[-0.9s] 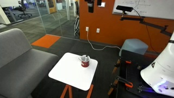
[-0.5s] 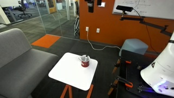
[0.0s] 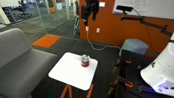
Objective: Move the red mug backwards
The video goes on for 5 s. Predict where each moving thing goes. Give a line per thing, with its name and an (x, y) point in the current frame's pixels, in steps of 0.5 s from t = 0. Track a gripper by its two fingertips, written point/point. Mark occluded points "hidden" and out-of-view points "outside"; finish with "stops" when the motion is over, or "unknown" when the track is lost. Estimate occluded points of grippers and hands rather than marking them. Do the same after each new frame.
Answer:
red mug: (85, 61) (85, 61) (85, 61) (85, 61) (85, 61) (85, 61) (84, 61) (79, 61) (74, 60) (70, 60) (67, 61)
white marker with black cap: (86, 59) (86, 59) (86, 59) (86, 59) (86, 59) (85, 59) (85, 59) (80, 58) (75, 58) (70, 58) (67, 59)
gripper: (93, 20)/(85, 25) (91, 44)/(86, 49) (90, 44)/(85, 49) (87, 54)/(82, 59) (84, 58)/(79, 63) (83, 61)/(80, 64) (83, 63)/(82, 63) (78, 62)/(78, 62) (73, 60)/(72, 61) (68, 62)/(68, 62) (66, 63)/(65, 64)

